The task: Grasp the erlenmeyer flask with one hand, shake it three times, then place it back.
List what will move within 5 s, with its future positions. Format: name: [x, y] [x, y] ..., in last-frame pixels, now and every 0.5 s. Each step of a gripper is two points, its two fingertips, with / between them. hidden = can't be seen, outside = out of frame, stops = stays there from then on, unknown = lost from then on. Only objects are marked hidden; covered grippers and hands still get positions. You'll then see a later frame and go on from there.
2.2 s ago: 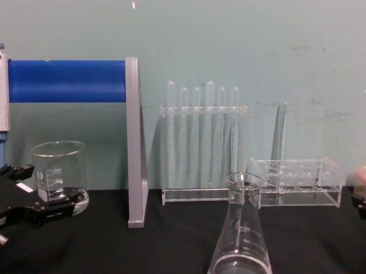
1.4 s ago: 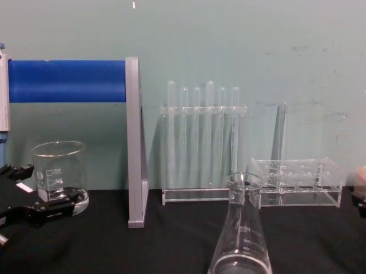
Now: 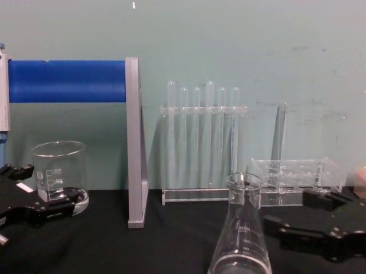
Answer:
glass erlenmeyer flask: [241, 240] [241, 240] [241, 240] [241, 240] [241, 240] [241, 239] [254, 211] [272, 173] [263, 179] [229, 199] [229, 197]
robot's right gripper: [272, 222]/[309, 195] [237, 216]/[274, 191] [221, 209]/[259, 187] [215, 206]/[254, 184] [218, 204]/[251, 185] [226, 199]/[244, 189] [241, 160]/[259, 152] [265, 123]/[284, 117] [255, 128]/[274, 122] [217, 144]/[236, 136] [202, 148]/[221, 139]

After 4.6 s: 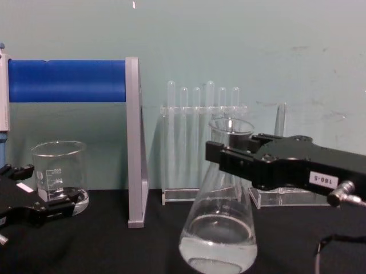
glass erlenmeyer flask: [222, 203] [230, 195] [265, 178] [306, 166] [303, 170] [268, 183] [233, 201] [240, 197] [286, 173] [312, 163] [296, 167]
robot's right gripper: [211, 146]/[231, 137] [206, 145]/[226, 137] [255, 126]/[274, 121] [302, 121]/[320, 117] [308, 122]/[326, 118] [258, 133]/[276, 128] [215, 149]/[235, 141] [221, 147]/[239, 139] [278, 126]/[297, 121] [309, 117]/[327, 113] [292, 120]/[310, 116]

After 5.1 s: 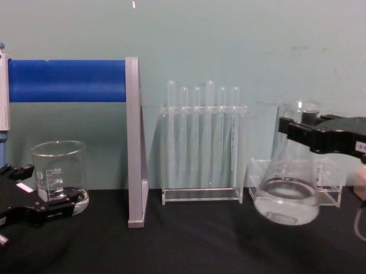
glass erlenmeyer flask: [290, 168] [253, 179] [229, 195] [243, 186] [263, 178] [281, 173] [293, 170] [280, 182] [267, 194] [259, 211] [256, 221]
robot's right gripper: [285, 121]/[304, 117] [245, 127]/[263, 122] [217, 139]/[236, 132] [230, 135]/[249, 128] [276, 122]/[294, 117] [303, 120]/[321, 116] [285, 122]/[303, 118] [268, 129]/[286, 124] [256, 147]/[275, 141] [247, 164]/[265, 157] [242, 178]/[260, 171]

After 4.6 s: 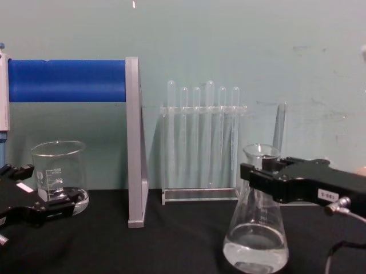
glass erlenmeyer flask: [257, 215] [256, 223] [255, 231] stops
robot's right gripper: [245, 166]/[264, 159] [242, 180]/[260, 172] [241, 186]/[259, 179] [241, 187]/[259, 179] [234, 189]/[265, 176] [231, 191]/[271, 174] [257, 211]/[295, 190] [300, 212]/[337, 190] [333, 172]/outside [328, 181]/outside [328, 180]/outside

